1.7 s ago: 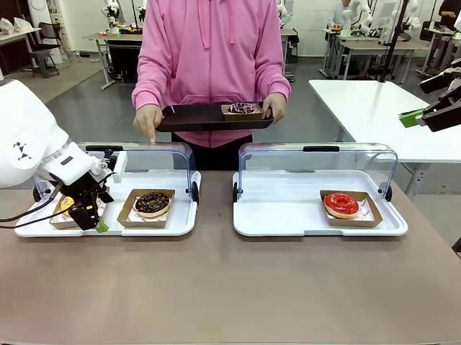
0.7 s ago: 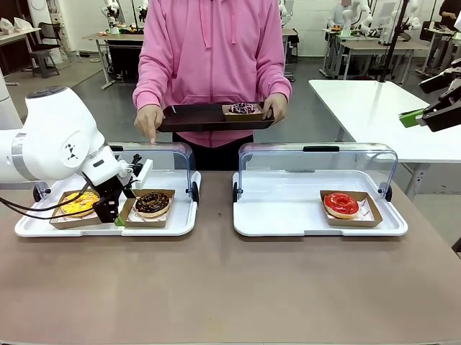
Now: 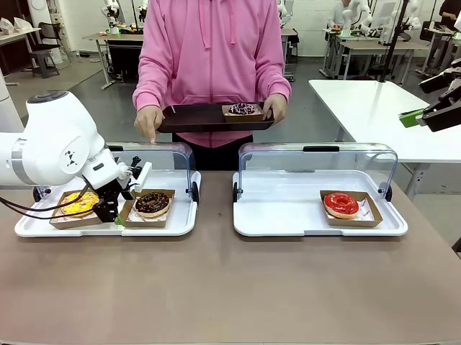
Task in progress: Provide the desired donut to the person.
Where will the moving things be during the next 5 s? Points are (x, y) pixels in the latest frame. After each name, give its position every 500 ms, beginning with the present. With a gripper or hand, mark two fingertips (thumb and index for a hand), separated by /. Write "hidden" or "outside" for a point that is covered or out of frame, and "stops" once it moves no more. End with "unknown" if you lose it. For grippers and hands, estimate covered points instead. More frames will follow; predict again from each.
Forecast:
cardboard box with chocolate donut with yellow sprinkles: (147, 208) (150, 204) (149, 201) (145, 198) (131, 187) (102, 183) (94, 183) (91, 184) (89, 185) (89, 184) (90, 166)
dark serving tray: (215, 118) (214, 118) (213, 118) (213, 117) (212, 117) (211, 117) (210, 117) (210, 117) (209, 119) (207, 126) (207, 131)
cardboard box with chocolate donut with pink and white sprinkles: (243, 112) (242, 112) (241, 112) (241, 111) (241, 112) (240, 112) (240, 112) (240, 112) (240, 114) (243, 121) (242, 126)
hand on the left: (156, 127)/(153, 142) (155, 126)/(153, 142) (155, 125)/(153, 142) (156, 123)/(153, 142) (158, 121)/(153, 138) (160, 119)/(152, 127) (159, 118)/(151, 125) (159, 118)/(150, 125) (155, 117)/(147, 125) (139, 118)/(134, 132) (137, 126)/(133, 137)
hand on the right: (264, 118)/(272, 124) (263, 118)/(272, 124) (263, 117)/(272, 123) (265, 116)/(272, 123) (264, 116)/(271, 123) (262, 116)/(270, 124) (262, 116)/(269, 125) (261, 116)/(269, 125) (263, 119)/(272, 127) (274, 129)/(283, 138) (275, 135)/(284, 143)
robot's left gripper: (124, 216)/(127, 208) (127, 216)/(127, 215) (128, 215)/(128, 214) (121, 212)/(121, 212) (107, 198)/(108, 198) (61, 199)/(62, 198) (44, 201)/(44, 200) (45, 201)/(45, 200) (45, 201)/(45, 200) (45, 201)/(45, 200) (44, 187)/(45, 186)

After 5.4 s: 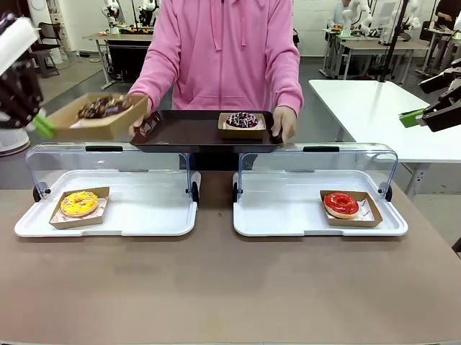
cardboard box with chocolate donut with yellow sprinkles: (97, 116) (166, 96) (179, 104) (186, 119) (185, 124) (184, 124) (183, 121) (194, 116) (254, 106) (313, 101) (352, 114)
dark serving tray: (207, 131) (207, 131) (207, 131) (207, 131) (207, 131) (206, 129) (205, 125) (214, 120) (268, 107) (317, 100) (347, 114)
cardboard box with chocolate donut with pink and white sprinkles: (242, 125) (241, 125) (241, 125) (241, 125) (241, 125) (240, 123) (237, 119) (242, 114) (280, 100) (315, 91) (328, 97)
hand on the left: (137, 126)/(133, 137) (136, 127)/(132, 138) (136, 127)/(132, 138) (136, 127)/(132, 138) (136, 127)/(132, 138) (136, 125)/(132, 136) (136, 123)/(133, 133) (152, 119)/(150, 129) (233, 109)/(234, 121) (311, 107)/(313, 118) (364, 124)/(357, 133)
hand on the right: (274, 135)/(284, 144) (274, 135)/(284, 144) (274, 135)/(284, 144) (274, 135)/(284, 144) (274, 135)/(284, 144) (272, 132)/(281, 141) (269, 127)/(277, 135) (272, 119)/(280, 126) (303, 98)/(313, 103) (324, 82)/(334, 85) (322, 88)/(332, 91)
robot's left gripper: (58, 130)/(58, 129) (142, 106)/(143, 106) (157, 113)/(157, 112) (163, 127)/(163, 127) (162, 132)/(165, 125) (162, 129)/(166, 118) (156, 128)/(163, 107) (149, 135)/(160, 115) (150, 131)/(160, 110) stops

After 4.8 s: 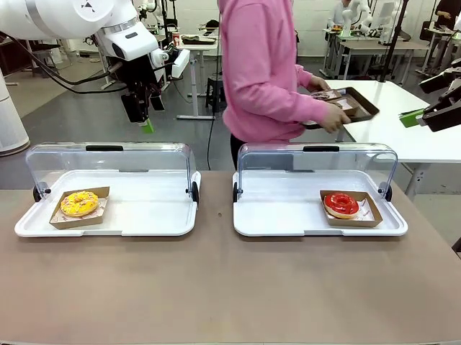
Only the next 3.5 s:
cardboard box with chocolate donut with yellow sprinkles: (339, 107) (371, 124) (391, 134) stops
dark serving tray: (336, 108) (364, 122) (382, 131) stops
cardboard box with chocolate donut with pink and white sprinkles: (328, 97) hidden hidden (368, 120) stops
hand on the left: (350, 120)/(341, 128) (384, 131)/(379, 142) (403, 139)/(403, 152) (384, 147)/(385, 159) (291, 164)/(288, 174) (236, 175)/(230, 183) outside outside
hand on the right: (322, 88)/(332, 91) outside outside outside outside (294, 141)/(300, 146) outside outside
robot's left gripper: (150, 131)/(160, 110) (150, 131)/(160, 110) (107, 118)/(114, 97) (52, 136)/(53, 119) (30, 147)/(26, 132) (25, 144)/(18, 130) (24, 142)/(16, 130) (26, 146)/(16, 134)

